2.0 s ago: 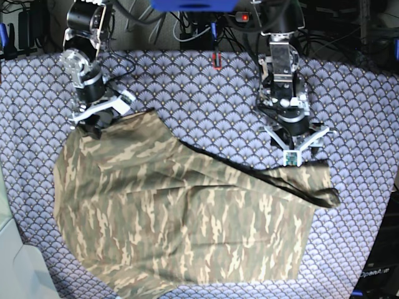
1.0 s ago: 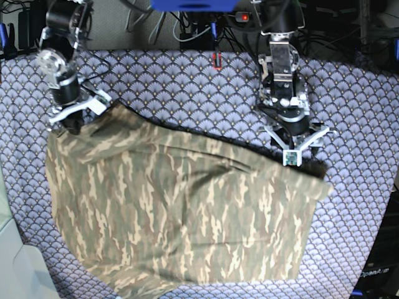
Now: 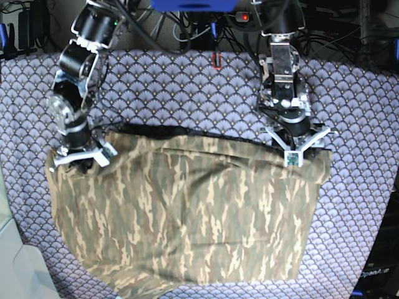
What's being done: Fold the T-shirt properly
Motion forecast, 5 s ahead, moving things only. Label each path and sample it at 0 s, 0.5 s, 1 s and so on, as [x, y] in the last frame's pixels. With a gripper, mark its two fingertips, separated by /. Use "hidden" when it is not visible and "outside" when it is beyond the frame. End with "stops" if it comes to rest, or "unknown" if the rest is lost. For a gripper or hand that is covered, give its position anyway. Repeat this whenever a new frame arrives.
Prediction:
camouflage T-shirt: [178, 208] [183, 212] [185, 216] [185, 218] stops
robot's left gripper: [310, 157]/[291, 156] [309, 156]/[290, 155] [309, 153]/[290, 152] [309, 152]/[290, 151] [306, 161]/[287, 160] [296, 167]/[279, 160] [309, 157]/[297, 145] [309, 162]/[303, 148] [303, 162]/[298, 146] [294, 146]/[293, 143] [296, 163]/[295, 162]
robot's right gripper: [86, 168]/[85, 170] [95, 188]/[93, 190] [91, 210]/[89, 212] [93, 202]/[86, 208] [79, 211]/[69, 218] [71, 188]/[60, 194] [71, 180]/[60, 186] [66, 178]/[55, 184] [59, 179]/[49, 185] stops

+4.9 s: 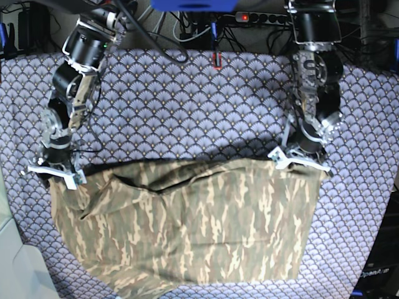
robot's left gripper: [295, 160]/[294, 159] [307, 188]/[306, 187] [304, 194]/[303, 194] [308, 212]/[306, 211] [334, 218]/[309, 213] [299, 191]/[278, 174] [305, 184]/[289, 162] [312, 183]/[301, 161] [312, 192]/[301, 170] [304, 183]/[301, 177] [295, 179]/[294, 178]
robot's right gripper: [58, 179]/[47, 185] [60, 174]/[49, 180] [60, 169]/[50, 175] [61, 170]/[50, 175] [62, 166]/[51, 172] stops

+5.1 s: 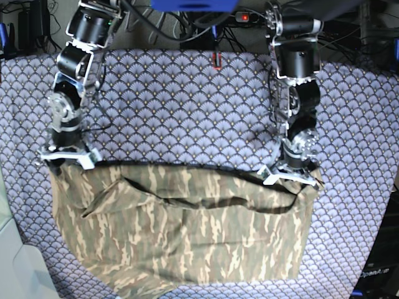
camouflage T-shirt: [178, 223] [178, 223] [178, 223] [177, 223] [177, 219] [177, 215] [178, 196] [180, 189] [181, 187] stops
robot's left gripper: [295, 179]/[294, 178] [293, 178]/[293, 177] [293, 178]/[293, 177] [292, 178]/[292, 177] [300, 177]/[299, 177] [307, 171]/[307, 171] [321, 153]/[320, 152] [314, 127]/[313, 127] [316, 124]/[315, 123] [316, 124]/[315, 124] [312, 128]/[311, 127]
robot's right gripper: [66, 164]/[55, 172] [87, 159]/[77, 171] [100, 165]/[91, 179] [87, 171]/[86, 173] [77, 166]/[76, 167] [72, 155]/[71, 156] [54, 132]/[53, 133] [45, 104]/[44, 105] [61, 106]/[54, 111] [78, 116]/[70, 125] [73, 124]/[65, 134]

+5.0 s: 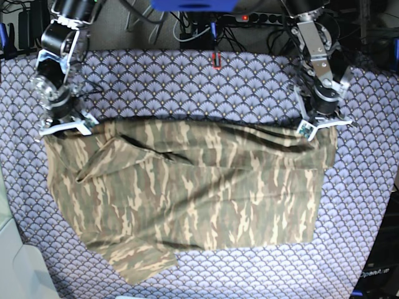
robot's right gripper: [73, 124]/[65, 134] [68, 114]/[61, 125] [74, 123]/[68, 134] [71, 125]/[70, 127] [50, 113]/[49, 114] [64, 109]/[56, 117] [72, 116]/[64, 124] [70, 110]/[63, 118] [75, 122]/[67, 130] [71, 123]/[67, 128] [53, 113]/[52, 114]

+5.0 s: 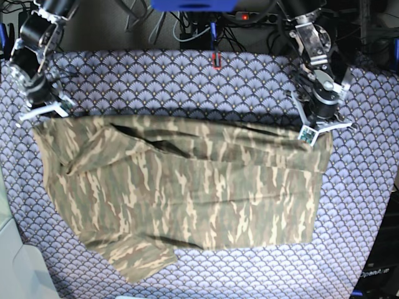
robot's left gripper: [311, 133]/[310, 133] [320, 135]/[319, 135] [317, 135]/[316, 135] [317, 135]/[316, 135] [314, 132]/[313, 132] [314, 132]/[313, 132] [313, 132]/[313, 132] [305, 125]/[304, 125] [302, 127]/[301, 127] [302, 127]/[301, 126] [299, 126]/[298, 126]
robot's right gripper: [53, 113]/[52, 114] [41, 102]/[40, 103] [8, 133]/[3, 135] [7, 131]/[1, 132] [9, 130]/[4, 131] [9, 131]/[4, 132] [6, 122]/[1, 122] [8, 109]/[3, 109] [7, 107]/[2, 107] [35, 114]/[30, 115] [33, 129]/[28, 129]

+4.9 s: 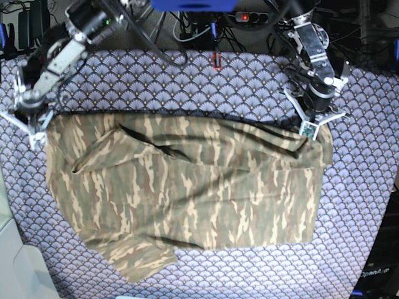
robot's right gripper: [35, 122]/[30, 124] [37, 134]/[34, 134] [52, 131]/[47, 129] [50, 143]/[45, 141] [50, 137]/[46, 133] [38, 146]/[35, 142] [40, 146]/[38, 142] [48, 132]/[40, 123] [51, 117]/[43, 109] [66, 123]/[59, 115] [75, 125]/[68, 117]

